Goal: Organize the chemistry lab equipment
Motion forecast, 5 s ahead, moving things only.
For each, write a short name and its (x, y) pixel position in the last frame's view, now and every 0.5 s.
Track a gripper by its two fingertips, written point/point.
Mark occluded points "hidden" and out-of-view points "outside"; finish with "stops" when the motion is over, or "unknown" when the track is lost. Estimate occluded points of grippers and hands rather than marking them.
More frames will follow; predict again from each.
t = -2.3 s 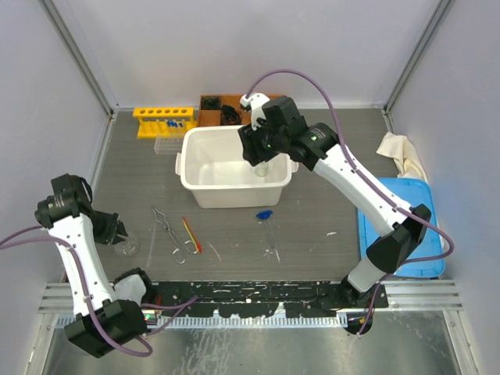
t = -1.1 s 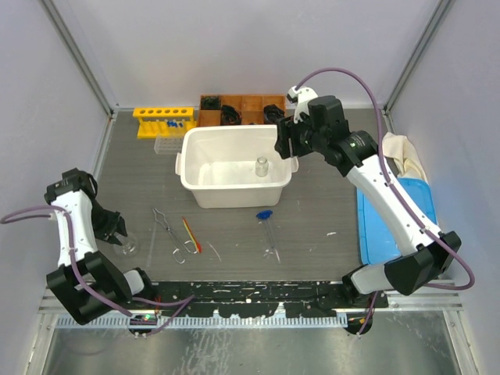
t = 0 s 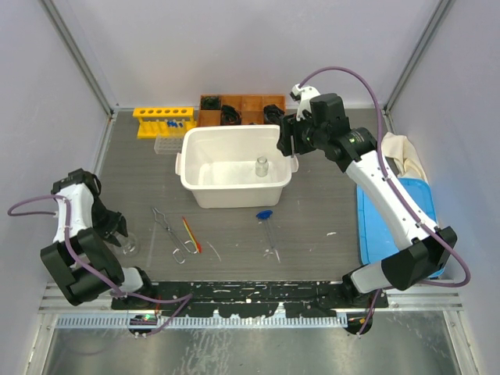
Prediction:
clear glass flask: (126, 245) (126, 241) (125, 237) (136, 220) (159, 188) (183, 156) (203, 140) (216, 149) (228, 157) (232, 162) (237, 168)
robot's left gripper: (119, 246)/(124, 237) (119, 245)/(124, 237) (120, 243)/(123, 238) (111, 211)/(115, 205) (131, 150)/(137, 146) (174, 134)/(180, 131) (196, 138)/(202, 135) (220, 150)/(226, 148) (224, 154)/(230, 152) (230, 161)/(236, 159) (232, 165)/(238, 164)

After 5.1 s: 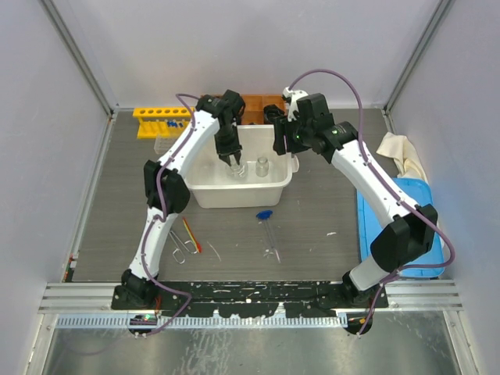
robot's left gripper: (233, 165)/(238, 164) (233, 168)/(238, 167) (234, 167)/(239, 166) (233, 167)/(239, 165) (229, 159)/(240, 157) (232, 141)/(243, 139) (228, 127)/(232, 126) (222, 138)/(227, 137) (221, 145)/(225, 145) (221, 164)/(225, 163) (213, 163)/(218, 162)
robot's right gripper: (275, 148)/(292, 143) (275, 148)/(292, 144) (275, 148)/(291, 144) (274, 149)/(291, 145) (274, 148)/(290, 145) (274, 148)/(290, 144) (292, 156)/(306, 153) (293, 234)/(305, 231) (284, 258)/(297, 255) (271, 233)/(285, 228) (267, 219)/(281, 214)

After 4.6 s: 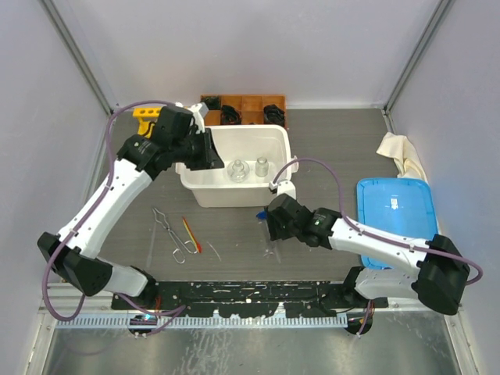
clear glass flask: (238, 170) (238, 169) (239, 168) (240, 168) (253, 183) (252, 179) (253, 177) (257, 184) (252, 178) (246, 170) (243, 166)
graduated cylinder with blue base: (270, 234) (270, 234) (272, 234) (273, 234) (274, 242) (276, 243) (276, 242) (280, 248) stops
white plastic bin: (237, 166) (237, 166) (238, 164) (240, 164) (255, 178) (255, 173) (255, 173) (259, 180) (257, 177) (252, 171) (247, 165)
small glass bottle: (262, 166) (262, 166) (262, 165) (263, 164) (276, 176) (275, 170) (274, 168) (277, 174) (272, 167) (266, 161) (265, 157)
thin clear pipette: (265, 240) (265, 240) (265, 240) (265, 240) (265, 240) (265, 240) (265, 240) (265, 240) (265, 240) (263, 240) (243, 243)
robot's left gripper: (220, 165)/(224, 164) (213, 163)/(217, 163) (211, 164)/(216, 163) (211, 164)/(216, 163) (214, 161)/(219, 161) (214, 161)/(219, 161) (213, 162)/(218, 162) (217, 179)/(220, 179) (219, 178)/(222, 178) (222, 181)/(225, 182) (223, 187)/(226, 188)
robot's right gripper: (270, 229)/(284, 225) (265, 220)/(278, 214) (256, 214)/(269, 208) (259, 215)/(271, 208) (274, 227)/(286, 222) (265, 226)/(277, 221) (254, 222)/(266, 217) (260, 218)/(274, 212) (259, 222)/(271, 216) (254, 228)/(266, 221) (241, 224)/(253, 217)

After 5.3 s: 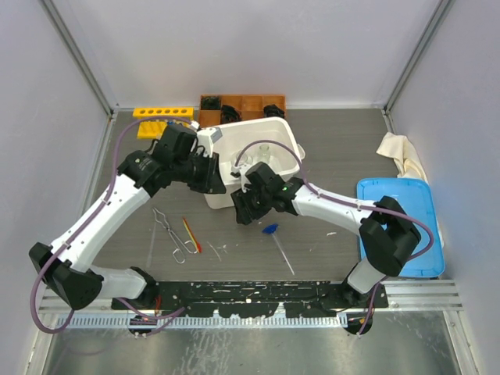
thin clear pipette: (231, 245) (219, 232) (210, 217) (208, 209) (208, 203) stops
robot's left gripper: (223, 189)/(226, 190) (222, 200)/(224, 201) (214, 204)/(216, 204) (213, 196)/(217, 196) (229, 183)/(236, 185) (238, 201)/(244, 203) (233, 198)/(239, 200) (230, 201)/(236, 203) (227, 203)/(233, 204) (220, 204)/(226, 206) (213, 205)/(220, 206)
robot's right gripper: (238, 220)/(250, 213) (241, 214)/(253, 206) (246, 213)/(258, 205) (261, 217)/(275, 209) (279, 237)/(294, 231) (277, 248)/(291, 243) (273, 245)/(282, 242) (267, 238)/(278, 233) (268, 223)/(281, 214) (262, 229)/(273, 218) (263, 233)/(273, 223)

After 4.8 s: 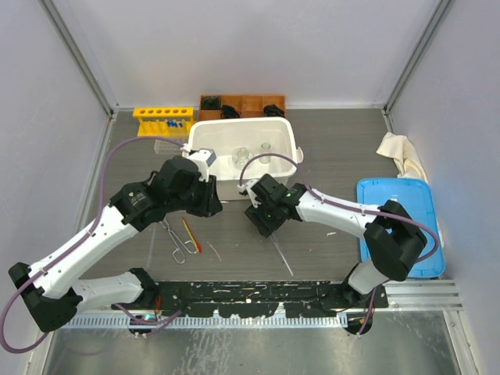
graduated cylinder with blue base: (279, 249) (270, 254) (264, 245) (258, 237) (257, 221) (260, 193) (255, 177) (253, 172) stops
robot's left gripper: (215, 205)/(222, 206) (213, 205)/(220, 206) (215, 206)/(222, 208) (216, 206)/(223, 208) (224, 190)/(237, 192) (225, 186)/(240, 185) (219, 191)/(235, 190) (220, 190)/(237, 187) (226, 178)/(242, 176) (225, 173)/(237, 171) (227, 170)/(232, 169)
robot's right gripper: (262, 232)/(273, 222) (265, 230)/(269, 225) (271, 227)/(271, 227) (273, 215)/(274, 215) (278, 203)/(279, 203) (289, 180)/(290, 180) (284, 167)/(284, 167) (281, 163)/(282, 163) stops

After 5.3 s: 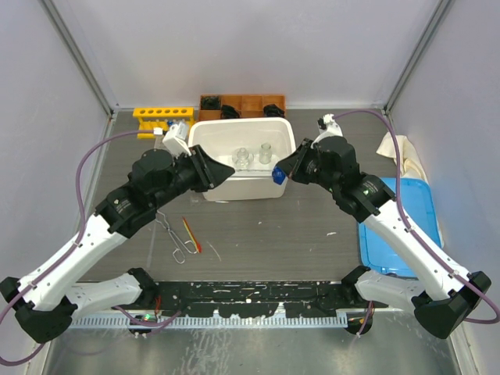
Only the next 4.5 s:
graduated cylinder with blue base: (252, 173) (243, 163) (240, 136) (224, 126) (213, 134) (211, 143) (217, 150) (220, 153) stops
robot's left gripper: (226, 169)/(232, 168) (218, 156)/(223, 155) (220, 126)/(226, 125) (206, 114)/(213, 112) (196, 124)/(203, 122) (201, 128)/(207, 127) (207, 134)/(213, 134) (212, 140)/(219, 140) stops
robot's right gripper: (280, 164)/(281, 164) (278, 162)/(284, 164) (282, 160)/(289, 162) (286, 155)/(294, 155) (285, 152)/(292, 152) (285, 147)/(292, 148) (284, 145)/(291, 146) stops

